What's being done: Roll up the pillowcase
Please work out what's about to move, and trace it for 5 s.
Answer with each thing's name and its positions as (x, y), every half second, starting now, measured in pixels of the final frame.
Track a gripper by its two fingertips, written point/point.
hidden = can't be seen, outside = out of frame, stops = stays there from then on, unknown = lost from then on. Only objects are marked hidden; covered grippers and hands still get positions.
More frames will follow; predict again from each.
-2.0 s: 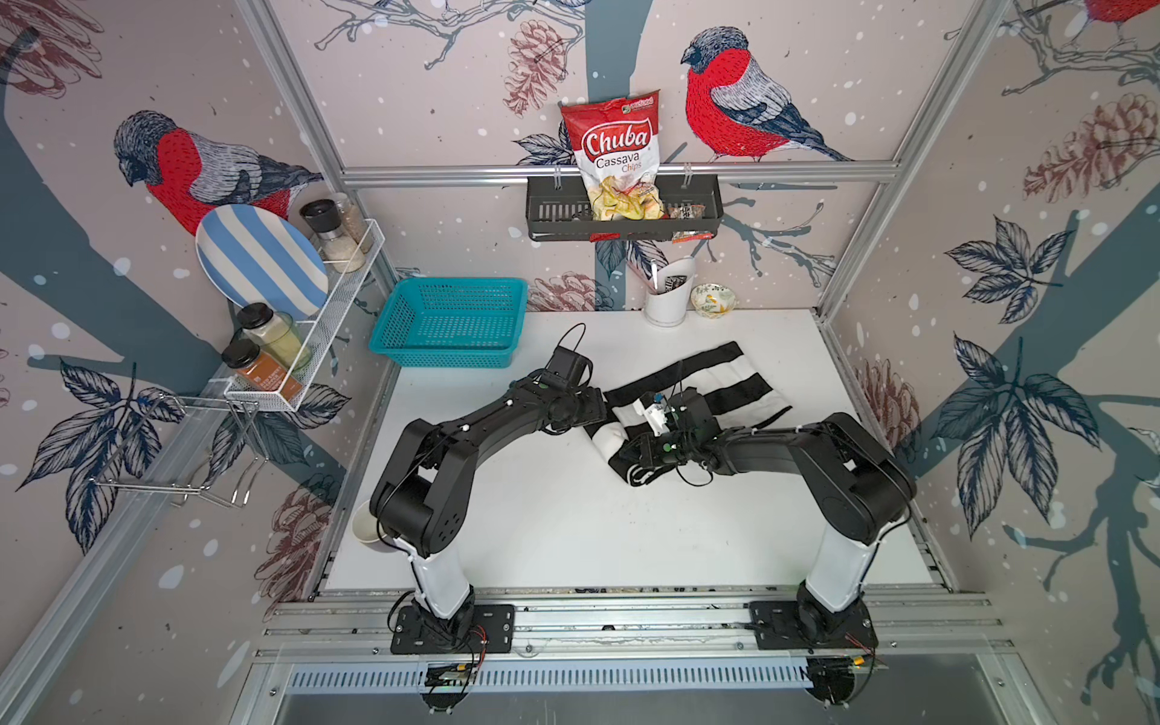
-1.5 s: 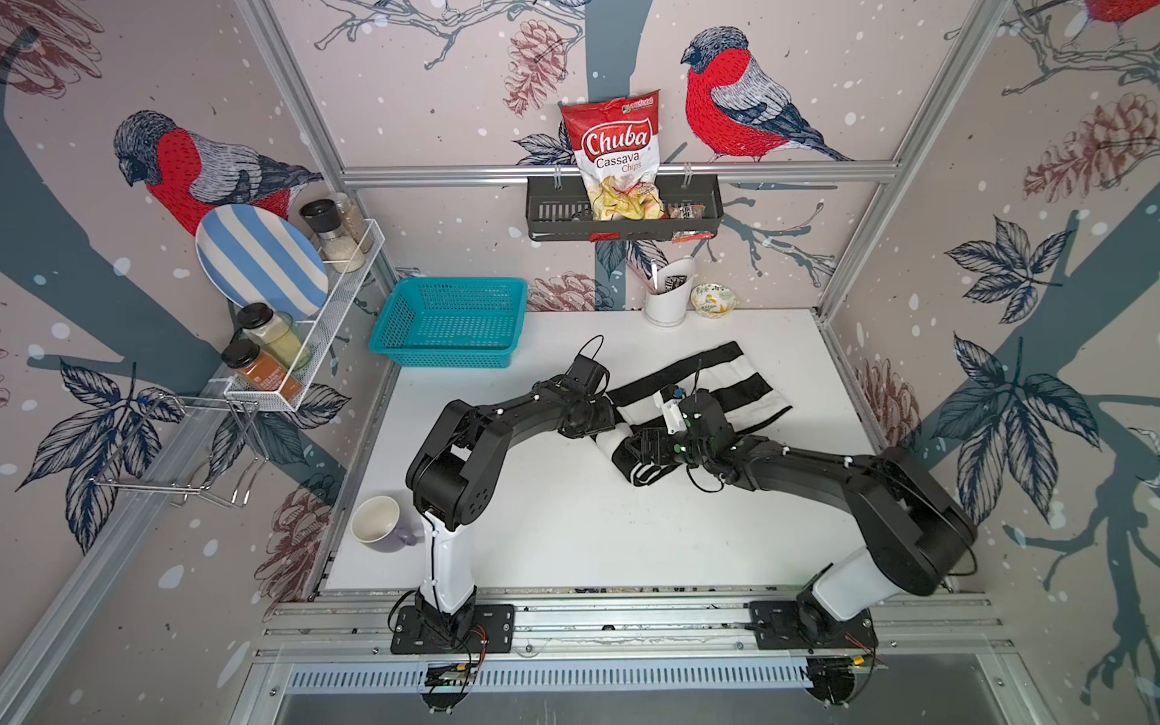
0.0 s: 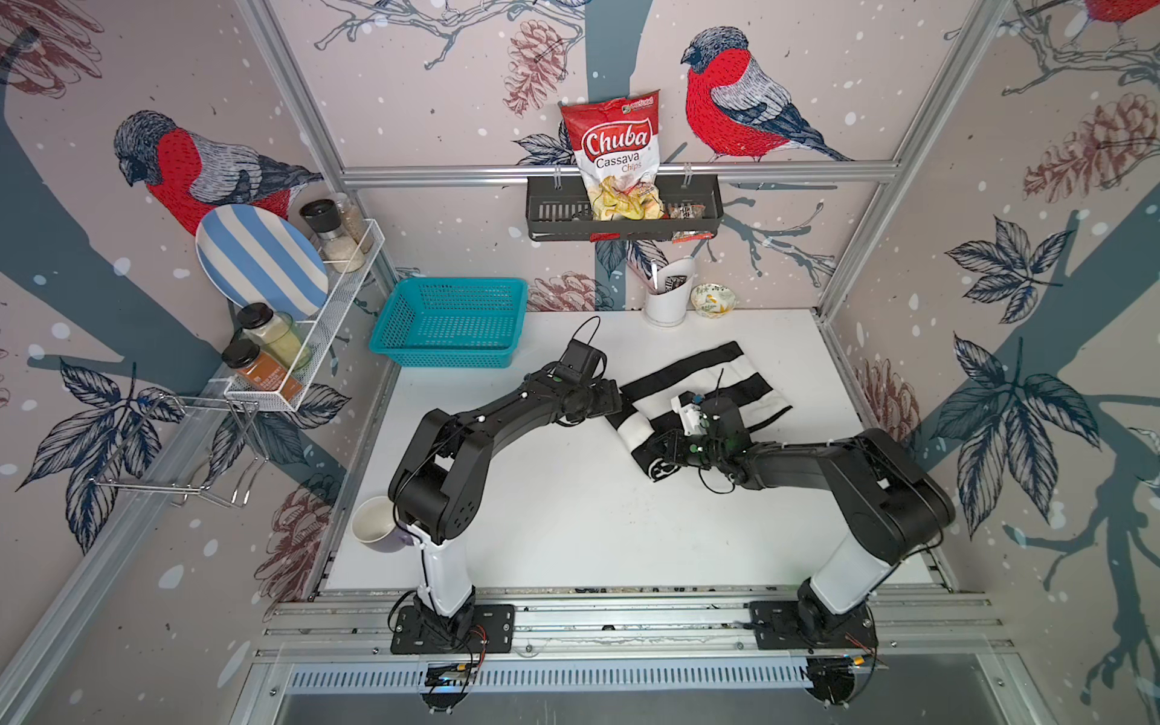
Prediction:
black and white striped pillowcase: (689, 404) (691, 403) (693, 402) (694, 402) (687, 407) (688, 407) (691, 406) (685, 408) (649, 415) (653, 418) (660, 416)
robot's left gripper: (594, 409)/(621, 401) (613, 418)/(634, 413) (612, 419)/(633, 414) (609, 419)/(631, 414) (583, 401)/(613, 394) (610, 414)/(638, 408) (615, 416)/(639, 410) (611, 417)/(636, 412) (561, 401)/(591, 394) (583, 415)/(612, 409) (609, 414)/(633, 410)
robot's right gripper: (650, 447)/(652, 447) (651, 436)/(668, 441) (631, 447)/(662, 431) (635, 453)/(637, 451) (642, 450)/(644, 449) (669, 436)/(672, 438) (648, 430)/(679, 423) (651, 445)/(653, 444) (606, 459)/(609, 458) (644, 442)/(646, 442) (653, 427)/(673, 434)

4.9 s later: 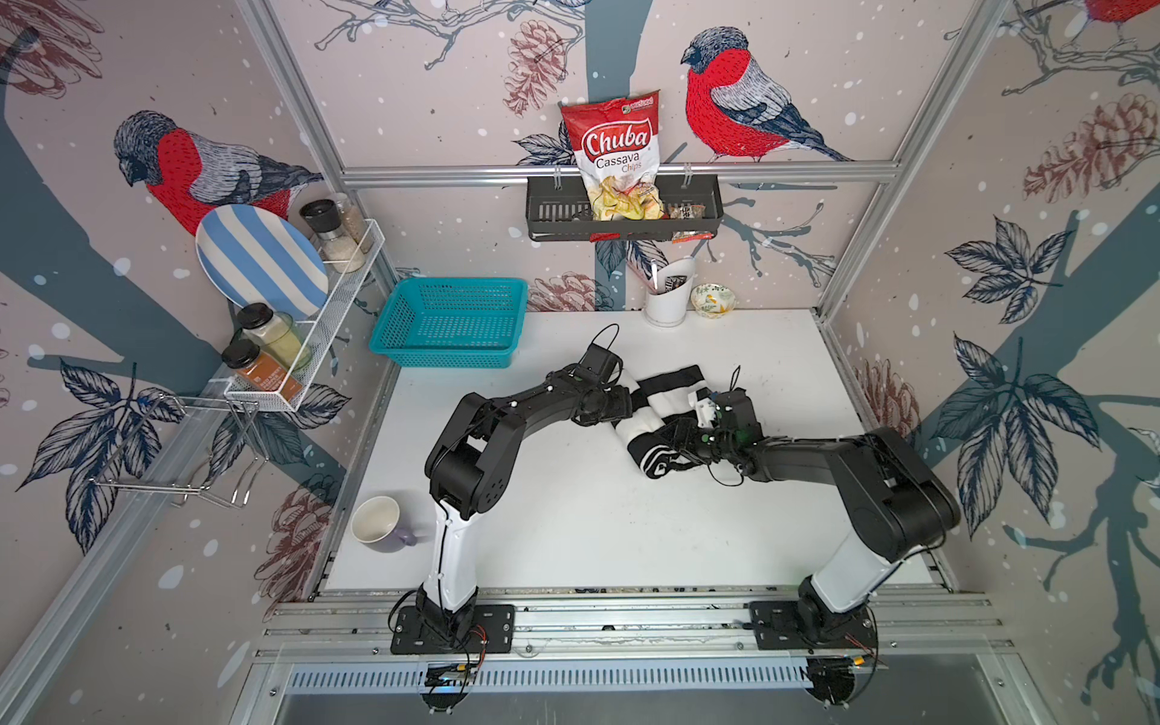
robot's left gripper: (607, 414)/(631, 409) (610, 415)/(634, 410) (599, 409)/(629, 403) (564, 396)/(595, 388) (604, 409)/(630, 404) (610, 411)/(633, 407) (608, 412)/(632, 407) (589, 391)/(616, 384) (589, 400)/(617, 392) (590, 411)/(617, 404) (589, 411)/(615, 405)
robot's right gripper: (654, 435)/(666, 442) (622, 442)/(657, 430) (634, 448)/(637, 447) (638, 443)/(641, 443) (650, 436)/(660, 440) (630, 433)/(675, 425) (640, 453)/(648, 448) (634, 452)/(637, 450) (632, 443)/(635, 443) (614, 445)/(644, 437) (678, 464)/(687, 465)

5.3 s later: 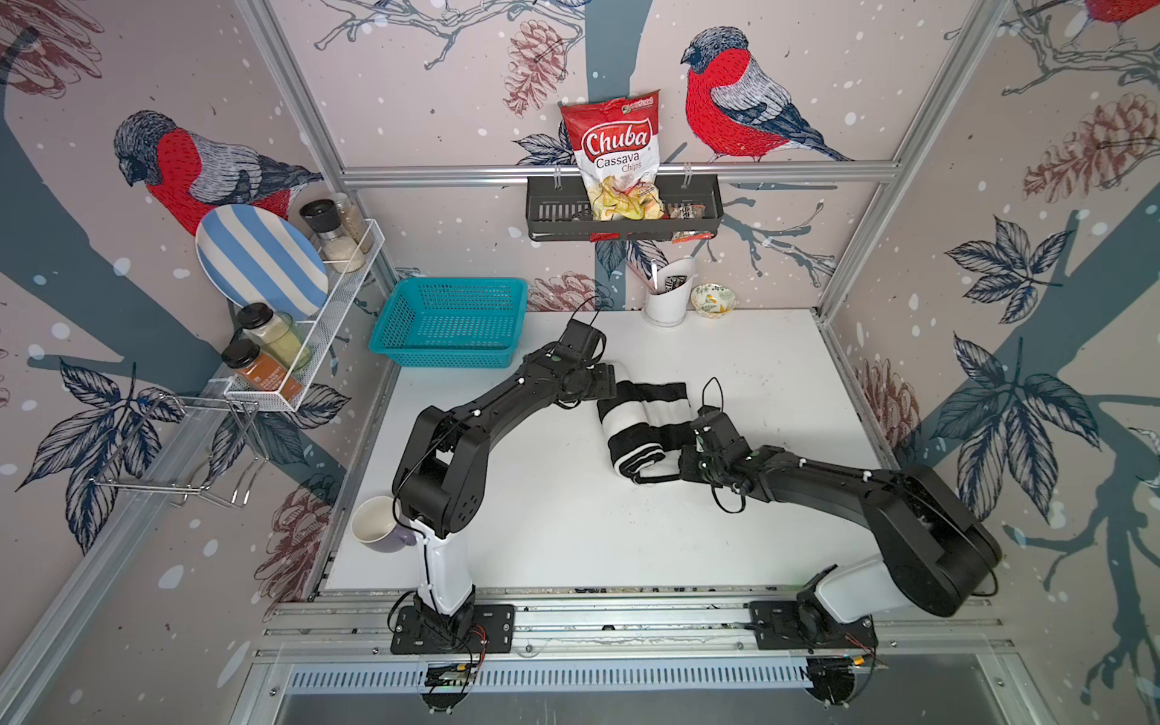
robot's left gripper: (587, 391)/(615, 387) (615, 428)/(648, 430) (629, 449)/(651, 452) (633, 450)/(636, 451) (629, 462)/(632, 463) (619, 466)/(646, 473) (584, 430)/(626, 428) (564, 433)/(603, 424) (573, 417)/(607, 407) (601, 413)/(630, 405) (606, 414)/(635, 407)
robot's right gripper: (679, 462)/(688, 463) (678, 461)/(689, 462) (678, 458)/(689, 461) (679, 450)/(690, 452) (677, 442)/(688, 444) (672, 440)/(695, 440) (642, 456)/(674, 444) (620, 456)/(631, 450) (645, 450)/(647, 450) (656, 448)/(658, 449) (646, 429)/(681, 425)

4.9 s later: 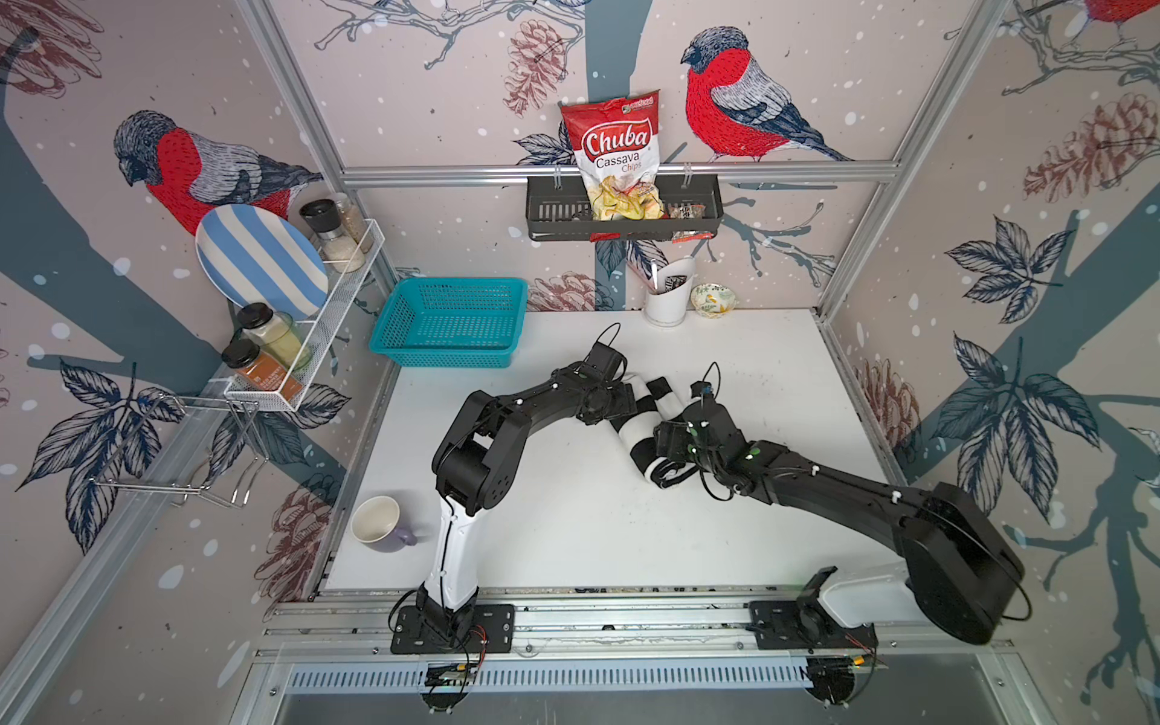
black and white striped pillowcase: (654, 428) (656, 428) (660, 426) (673, 422) (682, 418) (683, 417) (676, 417) (669, 418) (680, 414) stops
robot's left gripper: (606, 415)/(634, 407) (607, 415)/(635, 407) (592, 385)/(623, 374) (607, 394)/(638, 383) (642, 404)/(665, 396) (644, 404)/(666, 397) (618, 407)/(653, 395) (578, 399)/(608, 385) (626, 416)/(653, 401) (664, 429)/(688, 414) (676, 423)/(693, 411)
robot's right gripper: (654, 431)/(688, 433) (624, 446)/(654, 429) (642, 439)/(646, 438) (673, 428)/(676, 430) (685, 417)/(701, 428) (662, 425)/(701, 417) (673, 433)/(675, 432) (658, 434)/(662, 433) (692, 425)/(695, 427) (686, 426)/(689, 427) (675, 425)/(687, 429)

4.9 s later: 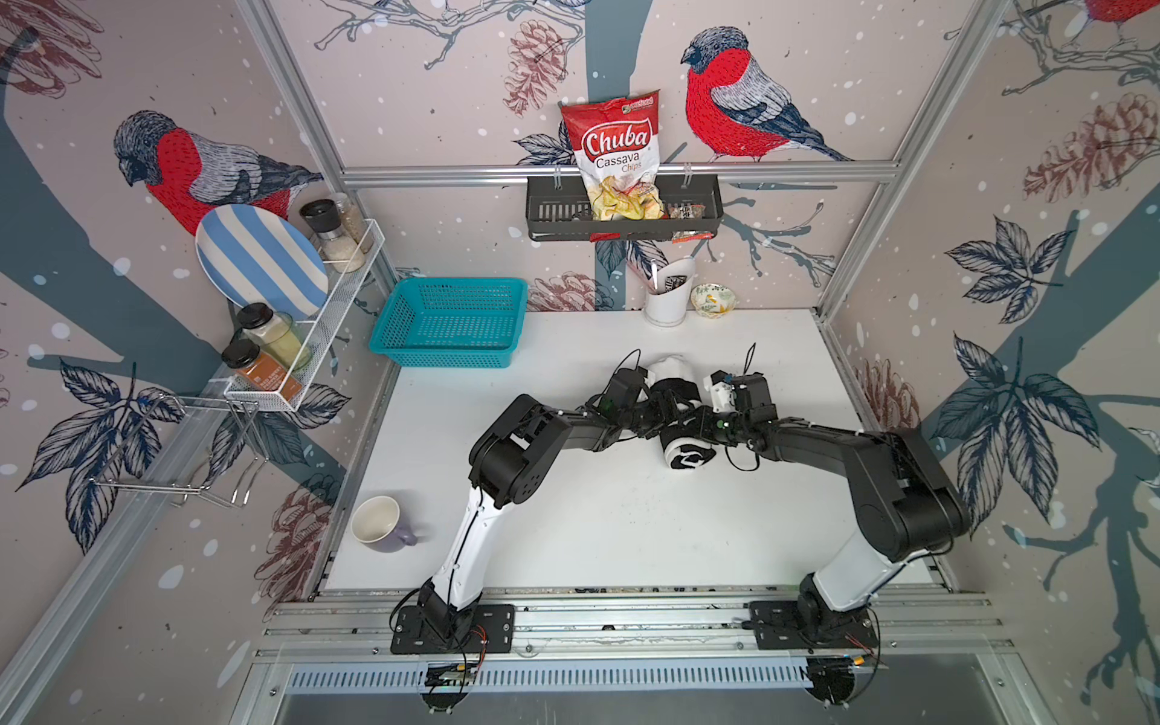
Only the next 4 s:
black and white striped pillowcase: (681, 413) (683, 417) (620, 368) (506, 317) (460, 299) (460, 305) (463, 311) stops
robot's left gripper: (675, 423)/(694, 410) (681, 424)/(690, 417) (620, 371)/(628, 363) (504, 318)/(509, 307) (463, 304)/(466, 291) (458, 321)/(463, 290) (457, 322)/(459, 290) (453, 314)/(469, 281) (428, 427)/(467, 403)
robot's right gripper: (677, 424)/(683, 426) (691, 408)/(725, 414) (707, 394)/(744, 401) (697, 373)/(734, 379) (700, 369)/(738, 377) (704, 368)/(743, 378) (708, 367)/(747, 377) (730, 376)/(773, 387) (783, 399)/(830, 417)

